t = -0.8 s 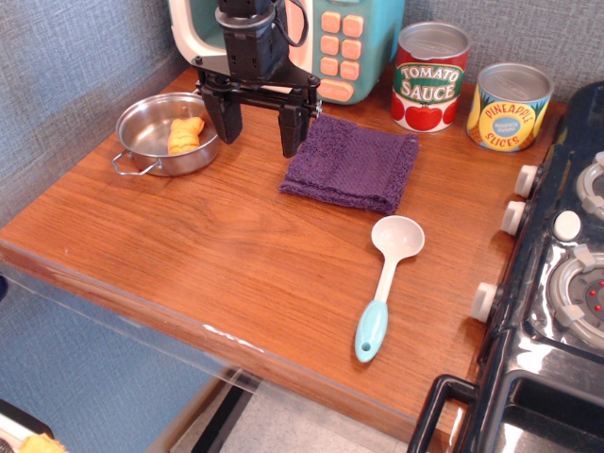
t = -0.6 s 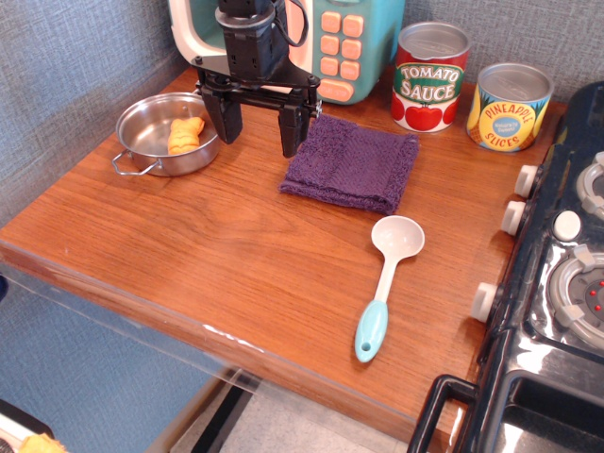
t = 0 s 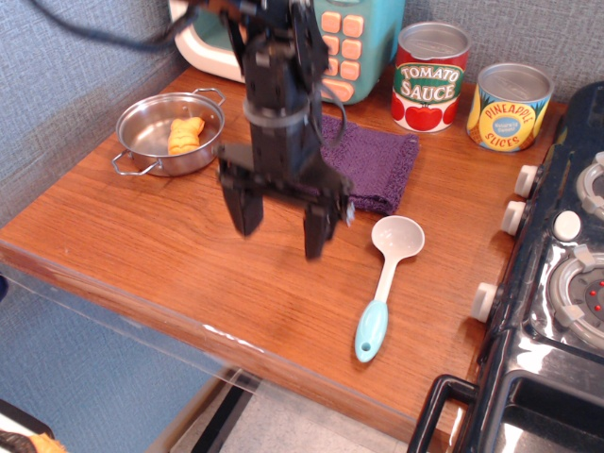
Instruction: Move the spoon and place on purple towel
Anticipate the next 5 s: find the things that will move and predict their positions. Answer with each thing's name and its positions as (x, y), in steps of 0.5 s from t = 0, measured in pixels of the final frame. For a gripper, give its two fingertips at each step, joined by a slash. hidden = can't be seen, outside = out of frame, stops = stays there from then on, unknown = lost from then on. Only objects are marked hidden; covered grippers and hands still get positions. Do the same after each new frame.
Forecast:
white spoon with light blue handle: (388, 282) (391, 283) (393, 284) (393, 284) (393, 284) (392, 281) (390, 269) (396, 218) (409, 143) (400, 112) (383, 114)
black robot gripper: (247, 235)/(313, 259) (272, 298)/(346, 323) (285, 318)/(367, 342) (293, 291)/(381, 309) (345, 327)/(428, 347) (374, 315)/(447, 329) (373, 303)/(415, 310) (379, 253)/(409, 256) (392, 177)/(420, 180) (384, 144)/(410, 147) (363, 144)/(395, 148)

